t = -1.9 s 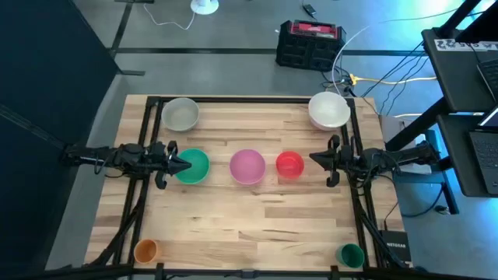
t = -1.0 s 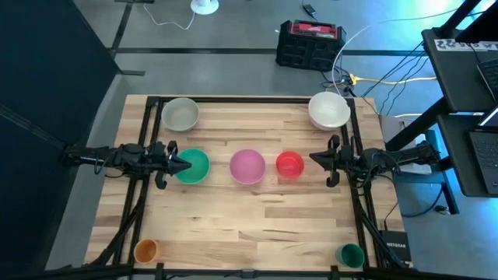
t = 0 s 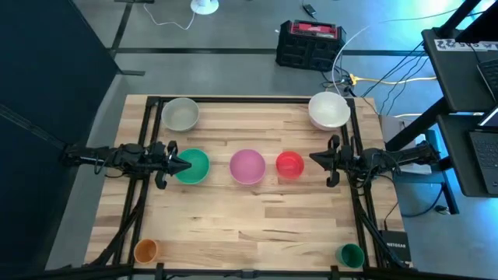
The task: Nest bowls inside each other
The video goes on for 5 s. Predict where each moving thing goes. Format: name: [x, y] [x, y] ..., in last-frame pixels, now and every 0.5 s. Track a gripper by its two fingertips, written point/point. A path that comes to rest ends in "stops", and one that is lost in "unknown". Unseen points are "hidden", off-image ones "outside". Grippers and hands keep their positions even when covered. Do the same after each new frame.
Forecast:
robot's left gripper: [191, 166]/[191, 166] [191, 166]/[191, 166] [191, 166]/[191, 166] [191, 165]/[191, 165] [183, 154]/[183, 154] [181, 139]/[181, 139] [178, 133]/[178, 133] [184, 125]/[184, 125] [203, 110]/[203, 110] [200, 112]/[202, 114] [188, 113]/[195, 120]
robot's right gripper: [309, 156]/[309, 156] [309, 156]/[309, 156] [309, 156]/[309, 156] [310, 156]/[310, 156] [313, 152]/[313, 152] [320, 144]/[319, 144] [331, 131]/[330, 129] [303, 135]/[302, 132] [295, 136]/[293, 133] [296, 137]/[294, 134] [296, 141]/[295, 138]

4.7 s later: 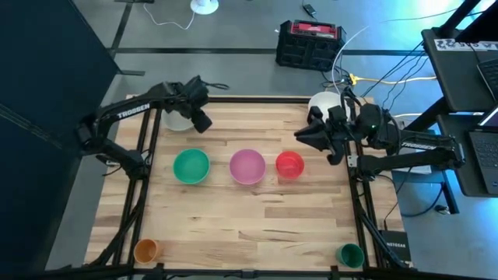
grey bowl: [181, 114] [181, 114] [181, 114] [181, 114] [181, 114] [181, 115] [186, 118] [193, 122] stops
robot's left gripper: [196, 113]/[199, 117] [189, 116]/[196, 122] [191, 119]/[198, 126] [188, 125]/[194, 132] [190, 125]/[193, 128] [193, 127]/[193, 127] [201, 134]/[201, 134] stops
robot's right gripper: [296, 139]/[295, 136] [296, 143]/[294, 140] [295, 146]/[293, 143] [295, 146]/[294, 144] [295, 146]/[294, 144] [300, 141]/[298, 138] [296, 138]/[295, 135] [297, 115]/[298, 113] [297, 101]/[300, 99] [309, 99]/[314, 94] [312, 118]/[319, 113]

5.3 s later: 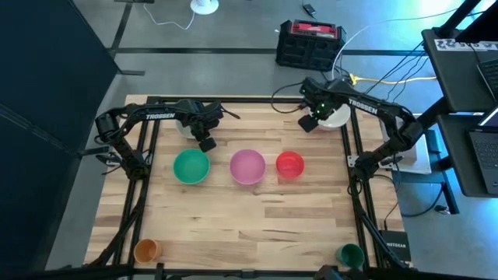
white bowl: [329, 111] [330, 112] [330, 114] [328, 116] [313, 122] [295, 132] [285, 143] [282, 146] stops
small red bowl: [289, 165] [289, 165] [289, 165] [289, 165] [289, 165] [289, 169] [289, 179] [289, 184] stops
robot's right gripper: [312, 125]/[319, 119] [314, 129]/[320, 125] [316, 129]/[318, 127] [311, 132]/[311, 132] [301, 140]/[301, 140] [287, 150]/[287, 150] [280, 168]/[280, 168] [279, 169]/[279, 167] [279, 168]/[280, 163] [268, 159]/[269, 152] [259, 126]/[262, 118]

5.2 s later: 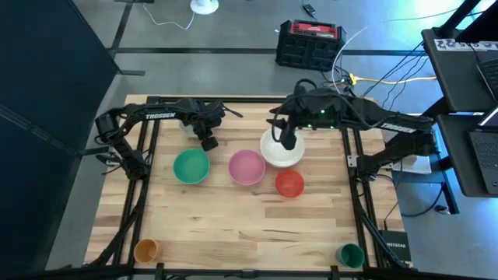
grey bowl: [196, 121] [205, 112] [236, 121] [258, 130] [273, 133] [285, 138] [283, 142] [282, 145] stops
robot's left gripper: [207, 135]/[207, 135] [217, 127]/[217, 127] [226, 137]/[226, 137] [240, 144]/[240, 144] [256, 147]/[256, 147] [266, 151]/[266, 151] [266, 153]/[266, 153] [265, 155]/[265, 155] [267, 155]/[267, 155] [269, 154]/[268, 155] [270, 152]/[267, 157]
robot's right gripper: [267, 120]/[270, 113] [284, 96]/[289, 89] [311, 72]/[316, 67] [312, 76]/[316, 71] [311, 79]/[315, 74] [311, 82]/[315, 77] [311, 83]/[314, 78] stops

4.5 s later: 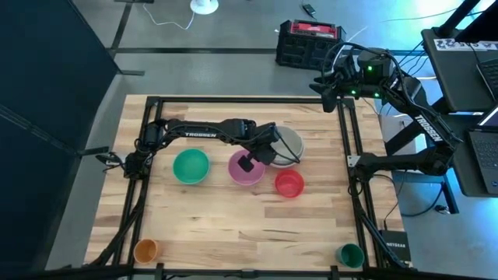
robot's left gripper: [269, 154]/[268, 155] [270, 152]/[267, 157] [263, 147]/[259, 155] [237, 142]/[235, 150] [208, 141]/[208, 149] [197, 150]/[196, 158] [195, 145]/[195, 152] stops
robot's right gripper: [310, 86]/[314, 81] [310, 87]/[314, 82] [310, 96]/[313, 91] [297, 112]/[299, 107] [277, 137]/[279, 131] [266, 164]/[266, 158] [259, 182]/[259, 175] [257, 190]/[256, 184] [254, 195]/[254, 189] [244, 197]/[245, 192] [236, 188]/[238, 184]

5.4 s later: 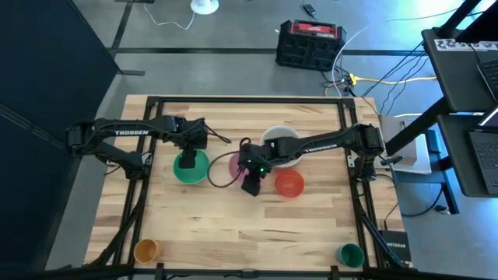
robot's right gripper: [246, 185]/[248, 180] [249, 185]/[251, 179] [251, 195]/[251, 188] [247, 191]/[247, 185] [248, 188]/[248, 186] [247, 189]/[247, 188] [244, 188]/[244, 188] [244, 188]/[244, 188] [244, 187]/[244, 187] [239, 180]/[239, 180] [238, 165]/[238, 165]

